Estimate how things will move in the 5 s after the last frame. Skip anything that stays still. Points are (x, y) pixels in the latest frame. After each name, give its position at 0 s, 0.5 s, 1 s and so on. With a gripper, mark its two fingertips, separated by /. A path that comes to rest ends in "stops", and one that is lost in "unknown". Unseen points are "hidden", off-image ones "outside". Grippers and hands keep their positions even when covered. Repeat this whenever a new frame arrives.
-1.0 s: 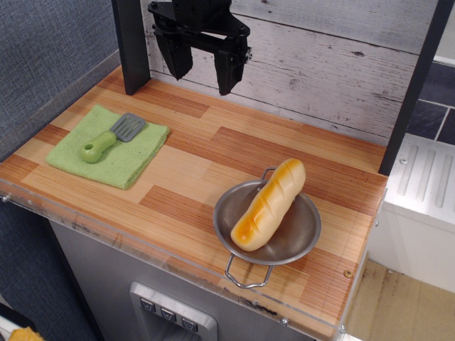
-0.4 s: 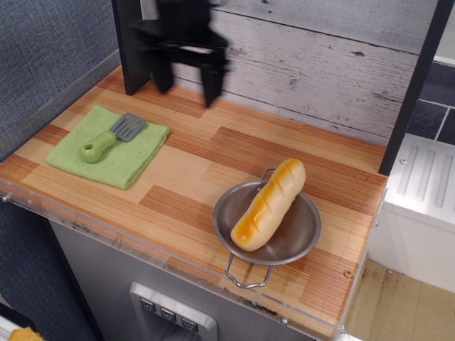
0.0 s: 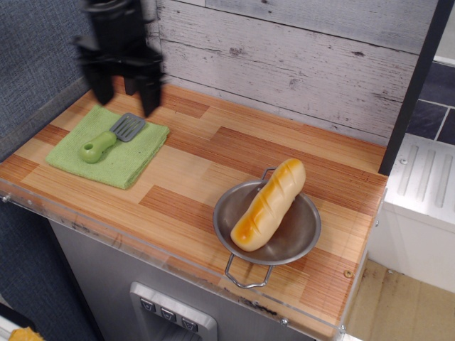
toy spatula with green handle and grey blade: (112, 137) (112, 137) (112, 137) (114, 138) (116, 139) (137, 115) (230, 92) (295, 124) (312, 143) (313, 158) (313, 161)
black robot gripper: (104, 104)/(149, 117) (91, 129)/(131, 143) (83, 147)/(119, 162) (88, 148)/(116, 161) (93, 150)/(112, 159) (115, 127)/(137, 135) (214, 107)/(237, 114) (280, 140)/(304, 147) (296, 158)/(321, 166) (283, 124)/(330, 136) (225, 66)/(278, 82)

